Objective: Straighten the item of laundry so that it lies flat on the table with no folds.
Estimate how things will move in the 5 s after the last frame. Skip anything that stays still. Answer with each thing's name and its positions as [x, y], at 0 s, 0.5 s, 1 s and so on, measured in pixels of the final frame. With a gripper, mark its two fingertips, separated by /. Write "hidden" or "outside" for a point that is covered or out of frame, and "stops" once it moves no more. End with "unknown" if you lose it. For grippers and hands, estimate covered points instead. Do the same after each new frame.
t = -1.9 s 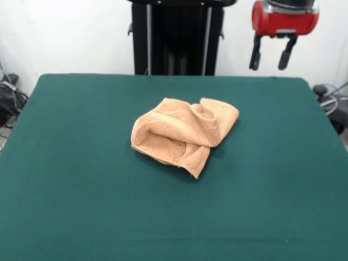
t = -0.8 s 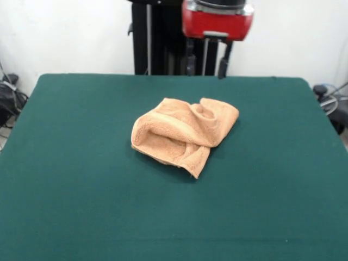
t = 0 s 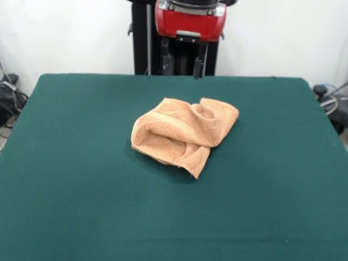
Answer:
gripper: [195, 77]/[171, 75] [207, 83]/[184, 81] [219, 93]/[197, 92] [213, 99]/[192, 98] [208, 99]/[187, 98] [214, 101]/[195, 100] [224, 106]/[205, 106] [228, 105]/[210, 106] [229, 101]/[212, 102] [228, 106]/[211, 106] [225, 109]/[209, 110]

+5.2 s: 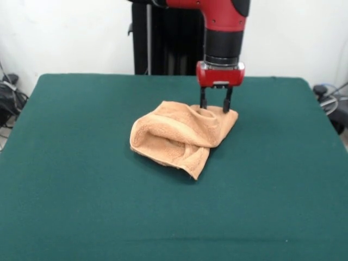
gripper: [224, 111]/[208, 111] [224, 113]/[207, 113] [223, 115]/[206, 116] [217, 124]/[198, 123] [210, 133]/[189, 132] [212, 135]/[191, 134] [219, 132]/[199, 131] [221, 123]/[202, 123] [217, 120]/[198, 120] [218, 124]/[200, 124] [220, 125]/[219, 125]

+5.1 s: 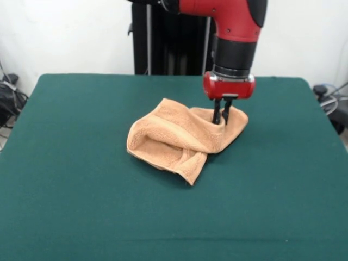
orange towel: [185, 138] [185, 138] [187, 138] [189, 138] [190, 138] [194, 138] [208, 139] [223, 143] [229, 144] [231, 145] [240, 143]
gripper: [221, 125]/[221, 125] [221, 124]/[221, 124] [228, 126]/[228, 126] [249, 131]/[249, 131] [256, 132]/[256, 132] [262, 126]/[262, 126] [279, 124]/[279, 124] [292, 123]/[292, 123] [300, 118]/[300, 118] [301, 114]/[301, 114] [312, 110]/[312, 110]

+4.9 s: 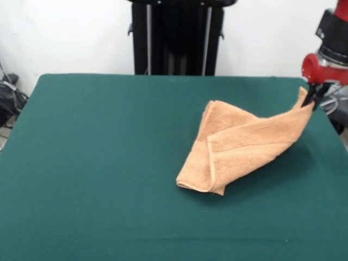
orange towel: [239, 143] [245, 145] [242, 147] [245, 149] stops
gripper: [309, 111]/[309, 111] [317, 112]/[317, 112] [305, 113]/[305, 113] [303, 113]/[287, 110] [301, 114]/[285, 111] [294, 123]/[276, 120] [270, 133]/[248, 129] [285, 132]/[264, 131] [301, 132]/[280, 132] [305, 132]/[284, 134] [310, 133]/[289, 136]

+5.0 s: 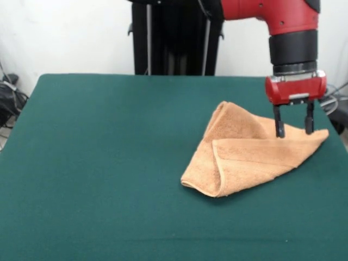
gripper: [310, 133]/[289, 136] [311, 131]/[290, 135] [306, 132]/[283, 138] [293, 129]/[271, 136] [295, 127]/[272, 134] [296, 121]/[273, 129] [283, 118]/[261, 126] [272, 118]/[250, 125] [265, 114]/[244, 122] [253, 113]/[233, 121] [247, 115]/[228, 124]

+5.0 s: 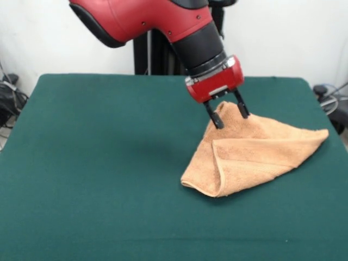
gripper: [246, 116]/[227, 124] [245, 116]/[225, 125] [252, 112]/[232, 121] [257, 110]/[237, 119] [241, 112]/[220, 120] [205, 112]/[183, 119] [198, 122]/[177, 131] [244, 125]/[225, 136] [270, 120]/[251, 133] [266, 125]/[248, 138] [261, 143]/[242, 155]

